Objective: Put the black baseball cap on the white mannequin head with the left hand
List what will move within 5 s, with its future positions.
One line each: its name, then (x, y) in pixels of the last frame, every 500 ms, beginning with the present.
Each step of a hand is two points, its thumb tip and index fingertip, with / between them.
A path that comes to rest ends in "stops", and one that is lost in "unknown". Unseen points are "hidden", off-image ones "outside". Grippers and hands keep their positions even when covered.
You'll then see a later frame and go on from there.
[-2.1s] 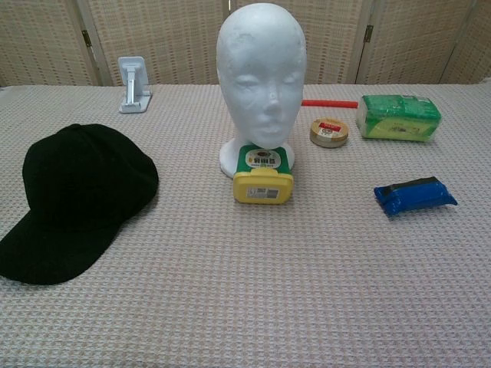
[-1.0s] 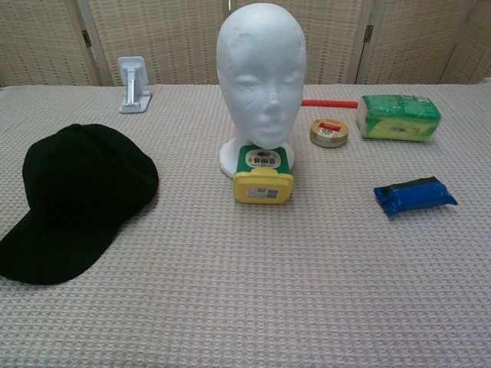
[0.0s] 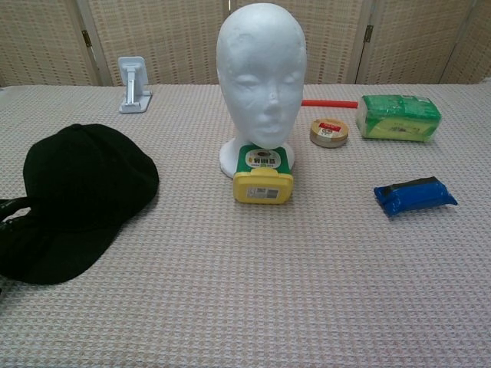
black baseball cap: (79, 201) (81, 200) (82, 198) (81, 198) (81, 198) (81, 198) (81, 198) (83, 196) (85, 194) (88, 184) (83, 163)
left five-fingered robot hand: (2, 291)/(32, 248) (9, 288)/(38, 246) (9, 287)/(41, 245) (9, 287)/(41, 246) (14, 283)/(42, 246) (16, 285)/(44, 248) (19, 281)/(46, 246) (31, 268)/(51, 242) (37, 263)/(53, 241) (32, 245)/(37, 229) (23, 215)/(18, 205)

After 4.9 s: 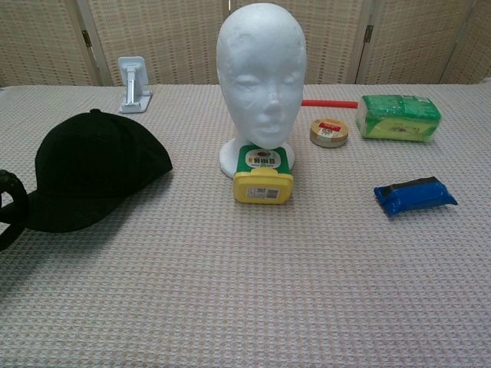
black baseball cap: (87, 169) (65, 139) (65, 130) (71, 123) (58, 94) (54, 48) (61, 9) (114, 0) (162, 0) (195, 0) (221, 0)
left five-fingered robot hand: (23, 221)/(21, 212) (21, 190)/(2, 178) (8, 168)/(0, 146) outside outside outside outside outside outside outside outside

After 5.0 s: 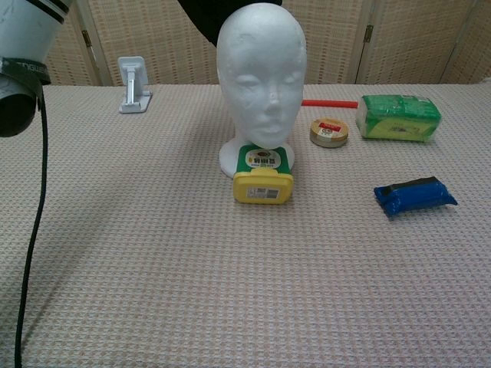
black baseball cap: (221, 0) (235, 0) (248, 0) (252, 0) (239, 0) (238, 5) (246, 22) (249, 41) (252, 42) (255, 44) (255, 46)
left five-fingered robot hand: outside outside outside outside outside outside (195, 18)/(195, 2) (183, 46)/(172, 11) (163, 54)/(153, 0) (67, 81)/(46, 0) outside

